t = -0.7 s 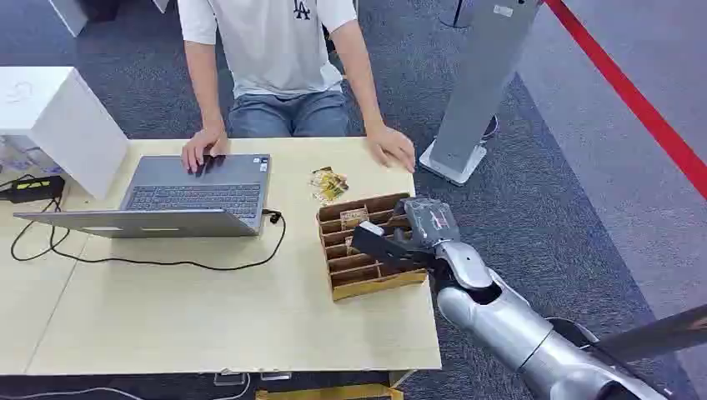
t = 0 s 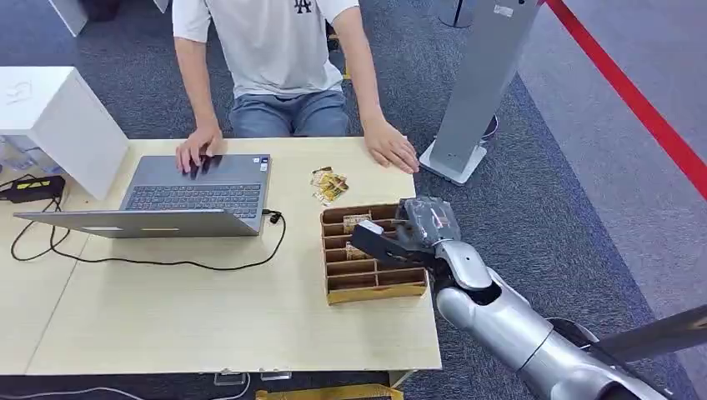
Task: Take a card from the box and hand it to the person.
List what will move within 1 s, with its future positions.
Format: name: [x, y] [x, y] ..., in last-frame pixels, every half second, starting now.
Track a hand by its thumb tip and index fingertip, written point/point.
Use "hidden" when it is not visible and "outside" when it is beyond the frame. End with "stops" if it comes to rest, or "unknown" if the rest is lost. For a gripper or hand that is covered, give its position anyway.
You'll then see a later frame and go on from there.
small card: [403, 225] [400, 209] [397, 188]
robot hand: [399, 231]/[399, 214] [397, 214]/[397, 203] [394, 192]/[395, 181]
human hand on the left: [209, 155]/[198, 166] [179, 160]/[156, 178] [183, 160]/[160, 177]
human hand on the right: [387, 166]/[411, 172] [386, 171]/[404, 179] [386, 182]/[382, 191]

